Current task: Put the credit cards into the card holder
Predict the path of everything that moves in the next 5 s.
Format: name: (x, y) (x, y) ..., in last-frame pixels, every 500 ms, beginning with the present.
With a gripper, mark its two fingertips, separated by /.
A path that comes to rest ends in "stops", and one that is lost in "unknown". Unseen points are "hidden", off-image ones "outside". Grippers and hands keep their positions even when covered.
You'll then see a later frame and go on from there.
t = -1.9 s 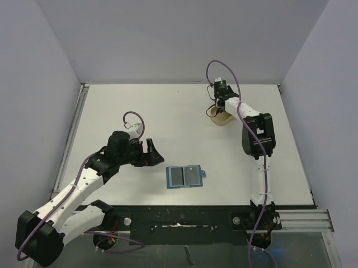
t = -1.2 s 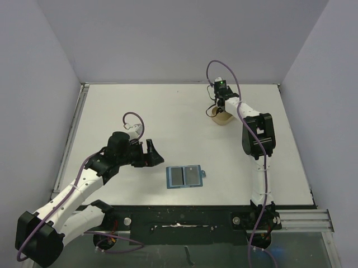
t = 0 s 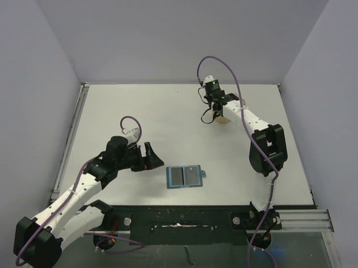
black credit card: hidden (205, 121) (187, 137) (177, 143) (175, 147) (173, 153) (173, 163) (177, 171) (179, 174) (179, 175) (178, 177)
robot's left gripper: (151, 165)/(163, 163) (154, 162)/(165, 159) (161, 147)/(167, 143) (168, 142)/(169, 140) (169, 142)/(169, 142) (169, 147)/(169, 147) (168, 158)/(168, 158) (174, 167)/(174, 167) (176, 168)/(176, 168) (177, 170)/(177, 170) (175, 173)/(175, 173)
robot's right gripper: (222, 105)/(222, 105) (207, 123)/(207, 123) (190, 140)/(190, 140) (181, 146)/(181, 146) (178, 150)/(178, 150) (182, 152)/(188, 152) (197, 156)/(206, 157) (197, 165)/(206, 165) (198, 172)/(206, 172) (199, 176)/(203, 176) (198, 177)/(201, 177)

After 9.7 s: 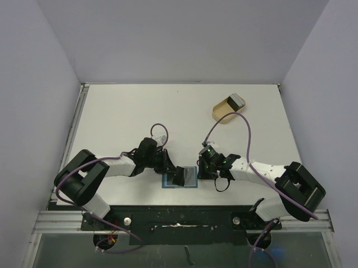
blue card holder: (180, 177) (180, 177) (180, 177) (179, 177) (178, 177) (176, 178) stops
robot's left gripper: (177, 171)/(177, 171) (177, 173)/(177, 173) (176, 173)/(176, 173) (175, 171)/(175, 171) (179, 171)/(179, 171) (180, 173)/(181, 173) (176, 173)/(180, 172) (174, 174)/(178, 172) stops

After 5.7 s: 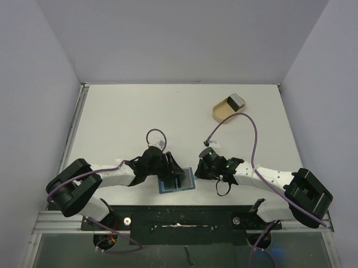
black credit card: (182, 179) (183, 179) (183, 179) (184, 179) (185, 179) (189, 179) stops
robot's left gripper: (178, 175)/(184, 172) (183, 177)/(188, 174) (179, 174)/(185, 171) (178, 179)/(184, 176) (179, 180)/(185, 178) (184, 181)/(190, 178) (177, 174)/(185, 170) (160, 179)/(171, 174) (163, 181)/(173, 174) (171, 175)/(179, 168) (168, 172)/(177, 166)

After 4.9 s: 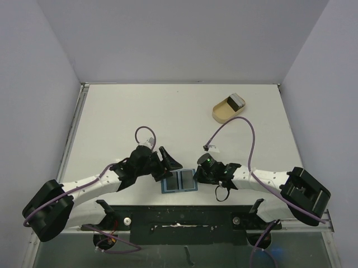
robot's left gripper: (173, 173)/(181, 166) (158, 179)/(170, 172) (163, 181)/(174, 175) (168, 178)/(179, 171) (180, 172)/(188, 165) (183, 171)/(186, 170) (183, 171)/(185, 170) (181, 174)/(184, 173) (180, 175)/(180, 175) (174, 168)/(177, 166) (166, 176)/(171, 173)
robot's right gripper: (195, 178)/(195, 178) (195, 178)/(195, 178) (194, 178)/(194, 178) (194, 178)/(194, 178) (193, 178)/(193, 178) (191, 175)/(191, 175) (193, 174)/(194, 174) (194, 174)/(194, 174) (186, 173)/(188, 173) (182, 176)/(183, 176) (183, 172)/(186, 172)

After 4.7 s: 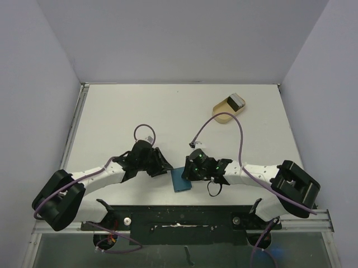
robot's left gripper: (168, 171)/(172, 168) (172, 172)/(173, 171) (182, 173)/(182, 172) (182, 172)/(182, 172) (182, 172)/(182, 172) (181, 172)/(182, 172) (177, 170)/(180, 169) (167, 176)/(173, 174) (171, 177)/(174, 176) stops
robot's right gripper: (182, 176)/(184, 176) (187, 169)/(191, 169) (188, 173)/(192, 173) (186, 174)/(189, 174) (184, 176)/(188, 176) (181, 175)/(184, 175) (182, 176)/(186, 177) (183, 176)/(187, 177) (182, 176)/(186, 177) (181, 176)/(184, 176) (180, 176)/(183, 176)

